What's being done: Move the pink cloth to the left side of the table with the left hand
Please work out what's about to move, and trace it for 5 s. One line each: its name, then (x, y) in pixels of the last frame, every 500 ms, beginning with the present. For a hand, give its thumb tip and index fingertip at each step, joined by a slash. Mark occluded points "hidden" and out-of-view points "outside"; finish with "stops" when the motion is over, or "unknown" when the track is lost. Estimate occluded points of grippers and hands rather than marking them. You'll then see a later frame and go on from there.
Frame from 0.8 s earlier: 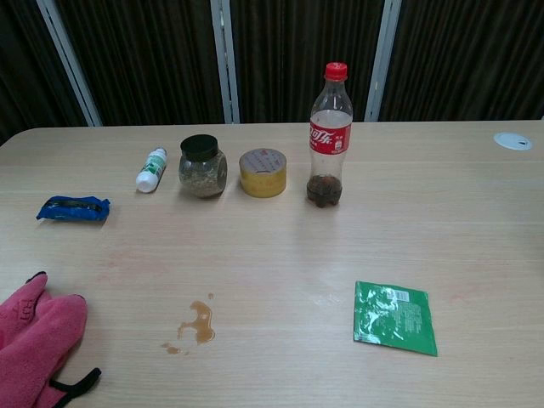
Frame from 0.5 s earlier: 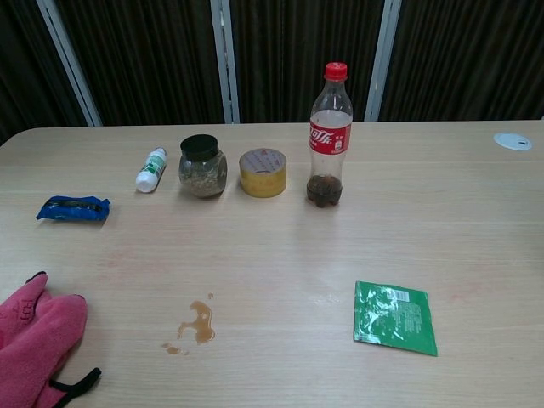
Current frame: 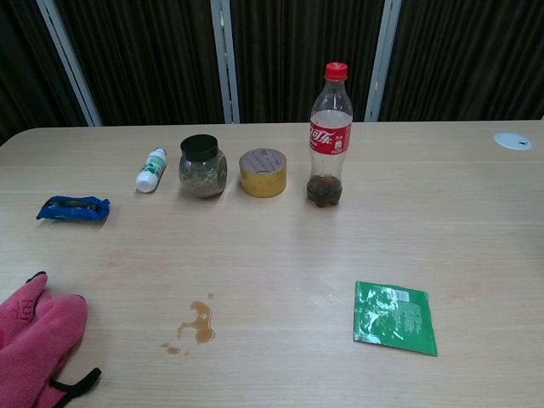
pink cloth: (34, 349) (34, 349) (34, 349) (35, 350) (39, 354) (60, 328) (135, 294) (203, 293) (217, 321) (156, 297) (145, 302)
left robot hand: outside outside outside (2, 330)/(63, 282) (9, 340)/(91, 297) (21, 334)/(74, 282) (104, 304)/(139, 251) (180, 303)/(205, 251) (192, 329)/(217, 280) (131, 306)/(155, 261) (119, 311)/(146, 265)

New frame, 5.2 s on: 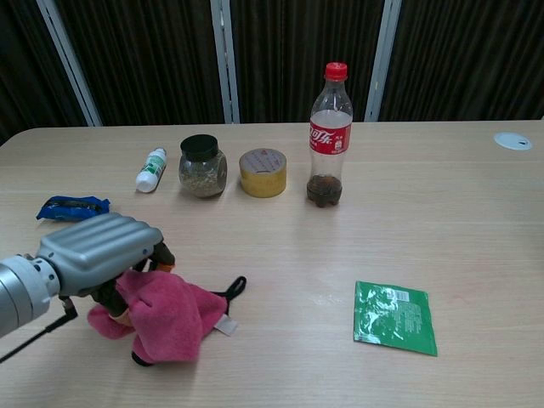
pink cloth: (162, 314) (184, 355) (141, 296) (163, 272) (220, 286) (202, 286) (175, 291) (166, 284) (99, 241) (24, 230) (51, 263)
left robot hand: (134, 325)/(162, 275) (152, 371)/(185, 316) (116, 306)/(141, 258) (143, 282)/(162, 237) (202, 297)/(218, 250) (182, 296)/(198, 252) (153, 303)/(172, 258) (143, 296)/(163, 249) (78, 252)/(92, 204) (0, 220)/(5, 172) (0, 183)/(9, 131)

